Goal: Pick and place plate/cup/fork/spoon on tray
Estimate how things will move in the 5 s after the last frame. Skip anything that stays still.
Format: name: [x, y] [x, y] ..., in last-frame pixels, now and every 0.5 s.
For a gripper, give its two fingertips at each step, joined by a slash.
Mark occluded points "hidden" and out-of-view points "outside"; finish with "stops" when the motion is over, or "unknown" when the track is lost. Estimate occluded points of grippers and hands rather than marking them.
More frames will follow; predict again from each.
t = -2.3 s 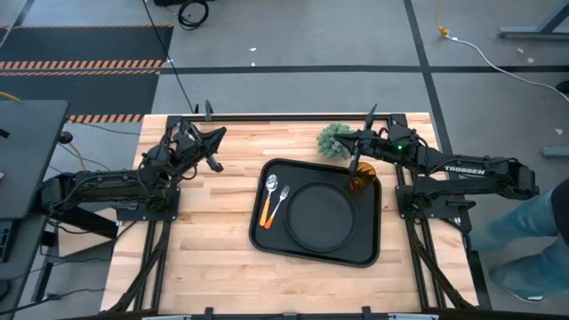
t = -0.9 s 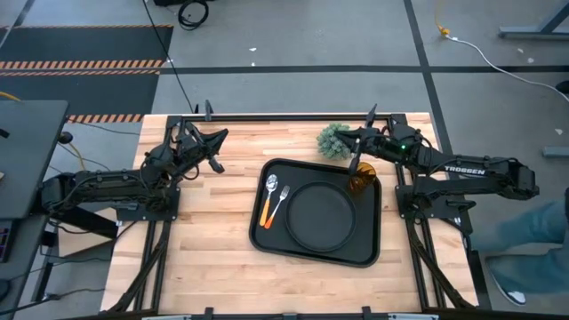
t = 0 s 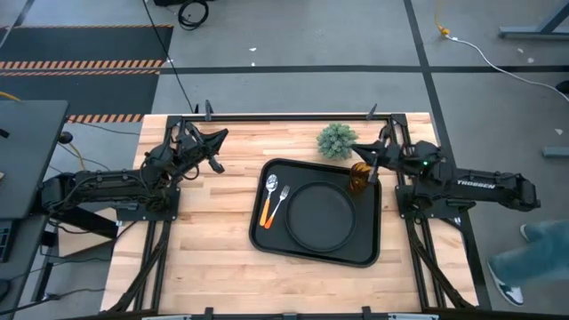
robot's left gripper: [227, 130]/[227, 130] [227, 130]/[227, 130] [227, 130]/[227, 130] [227, 130]/[227, 130] [227, 130]/[227, 130] [226, 129]/[227, 130] [231, 136]/[231, 136] [232, 138]/[232, 138] [232, 138]/[232, 138] [229, 141]/[229, 141] [214, 152]/[214, 152]
robot's right gripper: [349, 146]/[349, 145] [353, 149]/[353, 148] [354, 148]/[354, 146] [356, 152]/[356, 151] [358, 147]/[359, 145] [356, 153]/[356, 152] [354, 157]/[355, 156] [354, 158]/[355, 157] [354, 158]/[354, 157] [354, 158]/[355, 156] [353, 171]/[353, 170]

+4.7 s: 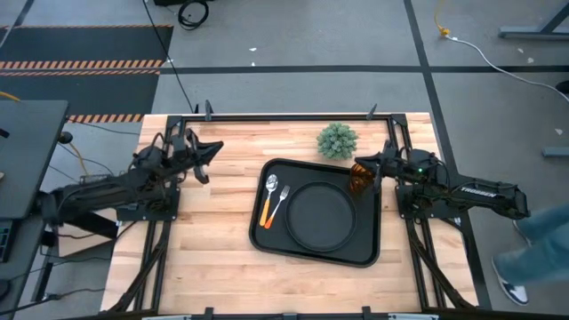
robot's left gripper: [223, 142]/[223, 143] [214, 162]/[214, 162] [213, 161]/[213, 162] [214, 163]/[214, 163] [221, 165]/[221, 165] [218, 162]/[218, 162] [217, 166]/[217, 166] [216, 161]/[217, 162] [219, 185]/[219, 186] [222, 181]/[222, 182] [221, 179]/[221, 179]
robot's right gripper: [354, 159]/[355, 158] [355, 179]/[355, 177] [359, 185]/[359, 184] [379, 195]/[378, 194] [366, 188]/[365, 187] [358, 182]/[358, 181] [358, 183]/[358, 182] [359, 182]/[359, 180] [361, 179]/[361, 178] [359, 181]/[359, 180] [356, 182]/[356, 180]

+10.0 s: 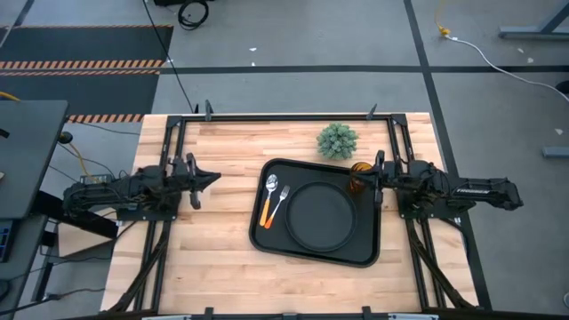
robot's left gripper: [220, 174]/[220, 174] [220, 175]/[220, 176] [219, 170]/[219, 170] [218, 191]/[218, 191] stops

